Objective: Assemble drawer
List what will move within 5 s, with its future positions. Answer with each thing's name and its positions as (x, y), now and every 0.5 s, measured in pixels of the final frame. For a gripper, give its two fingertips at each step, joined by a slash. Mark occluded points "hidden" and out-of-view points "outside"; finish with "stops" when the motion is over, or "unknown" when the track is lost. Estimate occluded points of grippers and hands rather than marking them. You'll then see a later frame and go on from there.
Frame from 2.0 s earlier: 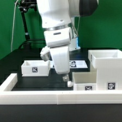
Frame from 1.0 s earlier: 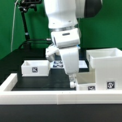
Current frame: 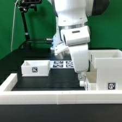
white drawer with round knob: (97, 83) (97, 83) (100, 83) (101, 83) stops
gripper: (80, 78)/(77, 71) (73, 82)/(71, 74) (79, 83)/(76, 74) (81, 84)/(80, 75) (69, 77)/(70, 70) (63, 67)/(66, 61) (62, 67)/(65, 61) (58, 62)/(66, 58) (58, 62)/(66, 57) (52, 61)/(64, 57) (47, 61)/(61, 57)

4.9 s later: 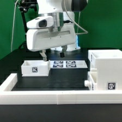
gripper: (47, 61)/(61, 57) (47, 60)/(62, 57) (44, 61)/(60, 60) (45, 61)/(60, 60) (45, 63)/(60, 61) (44, 65)/(60, 63) (44, 66)/(59, 64) (43, 68)/(58, 67) (43, 69)/(58, 67) (44, 69)/(59, 68) (49, 68)/(53, 68)

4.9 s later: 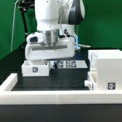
white drawer with round knob: (36, 68) (39, 68) (39, 68) (42, 65) (46, 60) (55, 61) (60, 61) (60, 61) (60, 62) (64, 65) (67, 66)
gripper: (47, 69)/(55, 68) (50, 68)/(51, 68) (50, 68)/(51, 68) (55, 61)/(56, 61) (55, 59)/(56, 59) (55, 58)/(56, 58) (56, 58)/(56, 58) (52, 60)/(52, 59) (52, 60)/(52, 60) (53, 63)/(53, 62) (56, 65)/(56, 65)

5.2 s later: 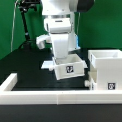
white drawer with round knob: (68, 67) (75, 69) (77, 70) (79, 71) (80, 72) (80, 72) (81, 73) (82, 73) (82, 73) (83, 73) (83, 73)
gripper: (57, 65)/(57, 65) (67, 67)/(66, 67) (68, 69)/(68, 68) (68, 70)/(68, 70) (70, 70)/(70, 70) (72, 71)/(72, 70) (73, 71)/(73, 71) (73, 71)/(73, 71) (73, 71)/(72, 71) stops

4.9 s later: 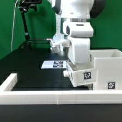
white drawer with round knob: (83, 73) (83, 73) (83, 72) (83, 72) (83, 72) (83, 72) (83, 72) (83, 72) (83, 72) (88, 72) (93, 71)
gripper: (72, 71)/(72, 71) (72, 72)/(71, 71) (75, 70)/(70, 65) (68, 56)/(63, 52) (48, 56)/(45, 52) (41, 61)/(38, 55) (46, 65)/(44, 57) (63, 67)/(60, 58) (63, 67)/(60, 58) (67, 66)/(65, 58) (74, 66)/(73, 57)

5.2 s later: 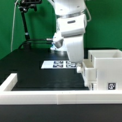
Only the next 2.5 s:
white drawer with round knob: (95, 71) (99, 70) (102, 70) stops
gripper: (79, 67)/(78, 57) (87, 66)/(86, 57) (81, 65)/(81, 56) (69, 58)/(71, 50) (68, 57)/(71, 50) (66, 57)/(71, 50)

